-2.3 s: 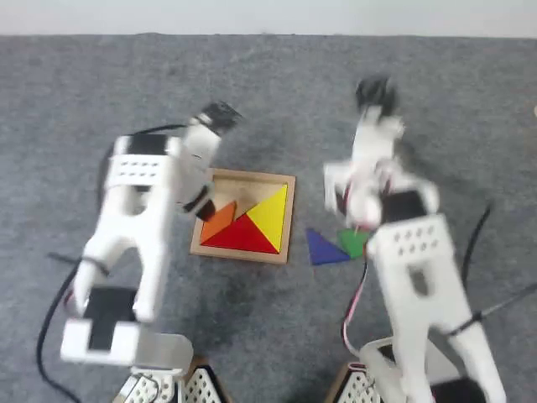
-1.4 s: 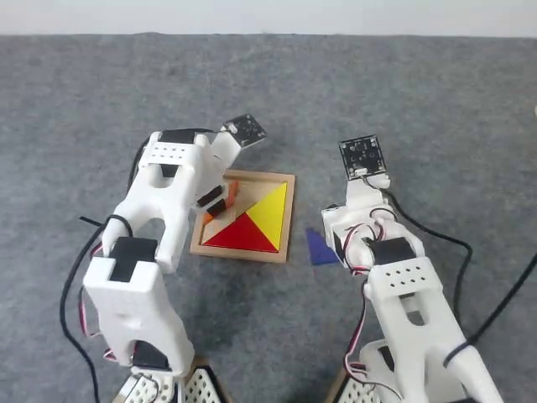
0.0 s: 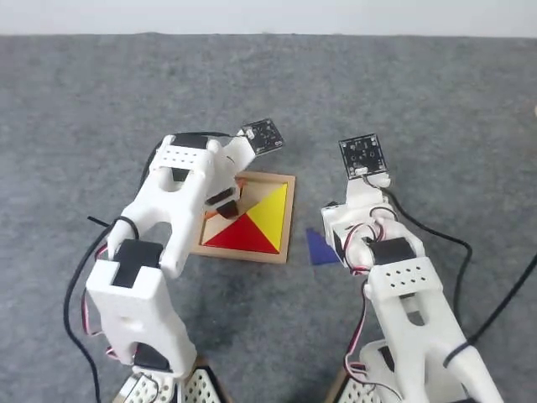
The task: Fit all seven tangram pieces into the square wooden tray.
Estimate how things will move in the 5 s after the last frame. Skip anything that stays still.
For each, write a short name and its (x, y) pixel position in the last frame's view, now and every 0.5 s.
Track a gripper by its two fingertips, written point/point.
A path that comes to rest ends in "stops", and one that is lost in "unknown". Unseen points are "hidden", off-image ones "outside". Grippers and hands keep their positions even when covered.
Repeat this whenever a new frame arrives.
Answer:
orange parallelogram piece: (225, 199) (225, 199) (224, 198) (222, 199) (223, 197) (223, 196) (222, 196) (212, 191) (188, 178) (181, 176) (180, 176)
square wooden tray: (243, 215) (243, 215) (243, 215) (242, 214) (242, 214) (242, 213) (241, 213) (238, 213) (232, 213) stops
large red triangle: (242, 236) (242, 236) (241, 236) (241, 235) (241, 234) (241, 233) (240, 233) (236, 233) (227, 233) stops
large yellow triangle: (270, 216) (270, 216) (270, 216) (269, 215) (269, 214) (268, 213) (268, 213) (264, 214) (257, 215) stops
small tan triangle: (248, 196) (248, 196) (248, 196) (247, 195) (247, 195) (246, 194) (245, 195) (242, 195) stops
left gripper: (232, 217)/(219, 191) (233, 211)/(219, 189) (230, 206)/(220, 189) (227, 205)/(217, 189) (221, 203)/(210, 186) (223, 201)/(210, 184) (233, 199)/(218, 184) (218, 196)/(206, 181) (181, 189)/(173, 173) (184, 185)/(169, 169) (192, 184)/(172, 169)

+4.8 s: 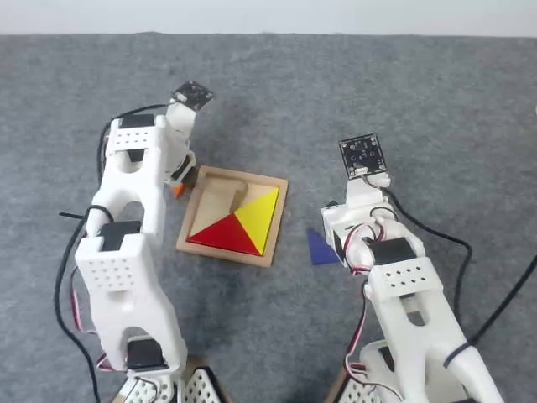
orange parallelogram piece: (180, 176) (180, 176) (133, 189) (96, 221) (87, 231) (77, 241) (75, 244) (77, 251) stops
left gripper: (192, 183)/(172, 168) (192, 185)/(173, 170) (138, 201)/(126, 184) (101, 239)/(90, 217) (90, 245)/(78, 225) (80, 251)/(67, 234) (75, 250)/(61, 238) (84, 265)/(70, 245) (76, 262)/(63, 244) (70, 259)/(58, 241) (75, 262)/(65, 240)

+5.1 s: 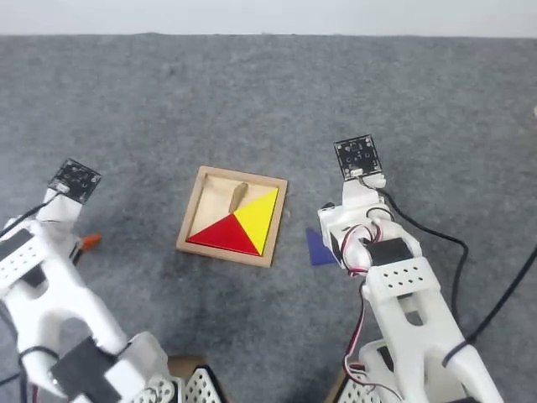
orange parallelogram piece: (79, 248) (68, 240) (68, 238) (71, 237) (78, 233) (86, 228) (93, 224) (86, 221) stops
left gripper: (76, 262)/(65, 240) (55, 245)/(44, 230) (75, 248)/(62, 228) (80, 254)/(65, 229) (85, 249)/(71, 225) (90, 245)/(77, 221) (95, 241)/(83, 217) (91, 229)/(78, 214) (95, 239)/(81, 216) (91, 236)/(78, 214) (91, 235)/(77, 214)

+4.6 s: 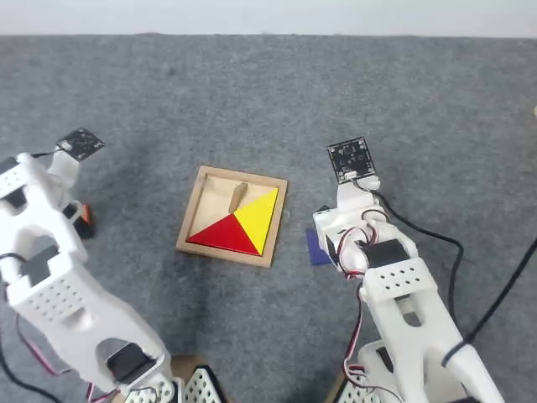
orange parallelogram piece: (83, 220) (84, 220) (104, 201) (163, 208) (210, 214) (210, 212) (211, 201) (211, 204) (211, 207) (213, 209) (214, 211)
left gripper: (91, 235)/(77, 214) (91, 235)/(77, 214) (116, 211)/(99, 194) (177, 213)/(160, 198) (225, 216)/(207, 202) (217, 218)/(203, 201) (205, 209)/(194, 193) (204, 210)/(193, 195) stops

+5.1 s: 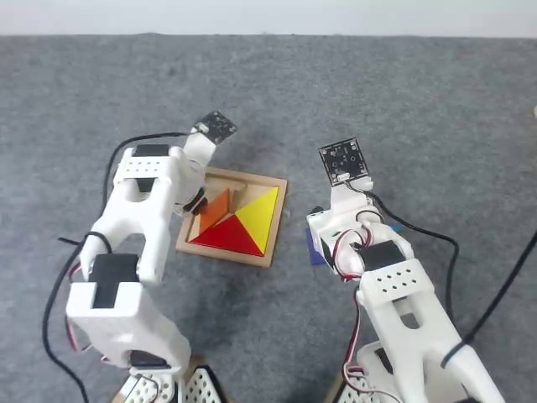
orange parallelogram piece: (214, 212) (214, 212) (212, 210) (210, 209) (207, 202) (206, 193) (206, 194) stops
large red triangle: (228, 237) (228, 237) (228, 237) (227, 236) (224, 233) (221, 229) stops
small tan triangle: (237, 197) (237, 197) (236, 197) (235, 197) (232, 193) (229, 189) (230, 190) stops
left gripper: (201, 212)/(190, 199) (211, 214)/(197, 200) (214, 214)/(200, 200) (216, 212)/(201, 198) (208, 206)/(196, 191) (203, 203)/(191, 185) (213, 212)/(199, 188) (212, 211)/(198, 187) (211, 211)/(202, 186) (198, 205)/(193, 186) (176, 186)/(169, 170)

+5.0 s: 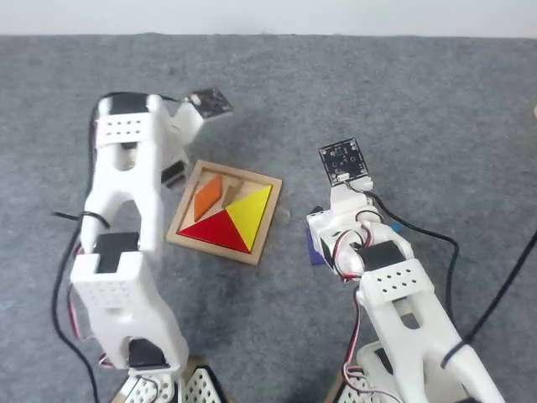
orange parallelogram piece: (207, 198) (207, 197) (210, 183) (213, 166) (217, 149) (220, 147) (217, 141) (198, 131) (187, 148) (189, 175) (192, 202)
left gripper: (176, 186)/(169, 170) (208, 202)/(196, 184) (211, 189)/(197, 174) (206, 170)/(192, 158) (201, 151)/(186, 142) (235, 160)/(218, 141) (228, 152)/(213, 135) (203, 146)/(191, 128) (187, 164)/(177, 144) (190, 184)/(180, 167) (192, 203)/(182, 190)
right gripper: (317, 209)/(336, 209) (317, 209)/(336, 209) (318, 209)/(337, 209) (319, 210)/(338, 210) (321, 210)/(339, 210) (319, 221)/(336, 218) stops

